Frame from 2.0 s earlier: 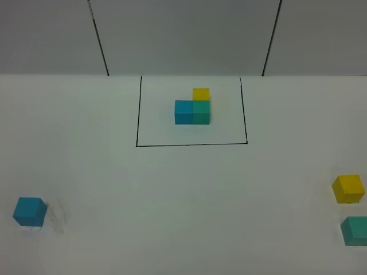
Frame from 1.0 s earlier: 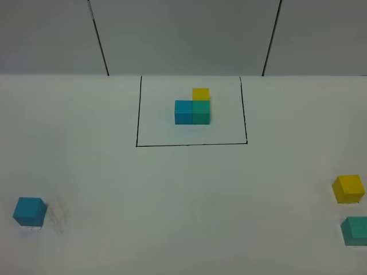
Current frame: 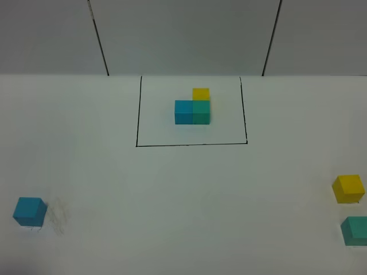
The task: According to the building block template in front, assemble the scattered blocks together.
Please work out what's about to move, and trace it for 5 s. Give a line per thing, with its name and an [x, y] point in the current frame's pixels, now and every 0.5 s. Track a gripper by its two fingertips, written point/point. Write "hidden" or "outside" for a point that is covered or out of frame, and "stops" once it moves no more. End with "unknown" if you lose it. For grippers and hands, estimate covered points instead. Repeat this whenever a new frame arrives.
blue cube: [30, 212] [30, 212] [30, 212] [30, 212] [30, 212] [32, 207] [57, 187] [149, 196] [168, 205] [173, 207] [169, 203]
left gripper: outside outside [20, 195]/[0, 198] [35, 203]/[2, 206] [41, 210]/[6, 212] [43, 211]/[10, 212] [65, 193]/[39, 181] [146, 209]/[148, 186] [169, 217]/[171, 196] [176, 218]/[178, 198] [173, 215]/[174, 194]

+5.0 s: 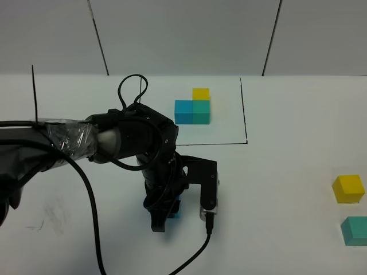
left gripper: [173, 215]/[174, 194] [175, 218]/[177, 196] [167, 213]/[168, 186] [141, 162]/[131, 152] outside outside outside outside outside outside outside

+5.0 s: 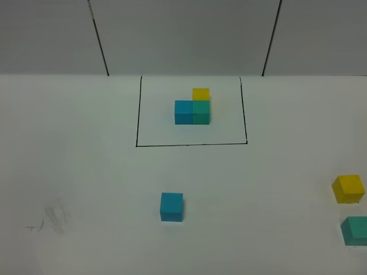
green cube: [357, 231] [357, 231] [357, 231] [357, 231] [357, 231] [356, 231] [354, 224] [327, 209] [261, 194] [222, 196] [208, 197]
right gripper: outside outside [364, 220]/[366, 220] [342, 212]/[366, 212] [337, 222]/[366, 223] [332, 234]/[366, 235] [343, 231]/[366, 229] [320, 219]/[336, 209] [260, 208]/[264, 187] [222, 209]/[223, 187] [209, 209]/[209, 188]

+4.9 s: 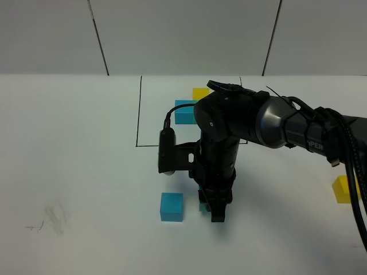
green cube: [210, 197] [202, 199] [197, 202] [193, 206] stops
right gripper: [211, 209]/[211, 188] [202, 211]/[202, 189] [198, 214]/[198, 193] [194, 218]/[194, 196] [192, 218]/[192, 197] [192, 220]/[192, 199] [194, 219]/[194, 192] [243, 177]/[237, 172] [322, 157]/[357, 150] [338, 167]/[366, 165] [331, 186]/[366, 184]

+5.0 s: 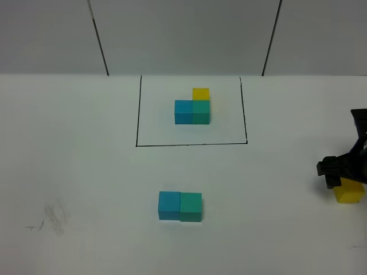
yellow cube: [349, 189] [343, 182] [323, 156] [258, 138] [226, 149] [198, 161] [191, 170] [193, 176] [192, 185] [189, 189] [187, 191]
right gripper: [331, 187]/[366, 186] [323, 186]/[359, 183] [309, 160]/[338, 157] [245, 143]/[272, 139] [214, 153]/[240, 151] [186, 164]/[211, 165] [179, 173]/[203, 174] [181, 180]/[206, 180] [180, 186]/[205, 186] [178, 191]/[203, 191] [174, 195]/[201, 197]

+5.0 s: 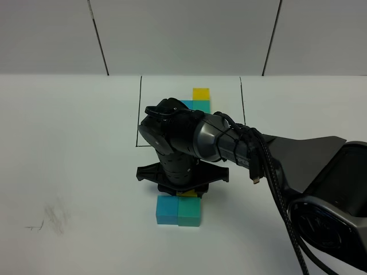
yellow cube: [187, 191] [186, 192] [191, 189] [194, 187] stops
right gripper: [174, 195]/[201, 197] [173, 195]/[200, 197] [177, 193]/[206, 195] [177, 180]/[209, 179] [174, 154]/[210, 147] [235, 84]/[265, 68] outside outside outside outside outside

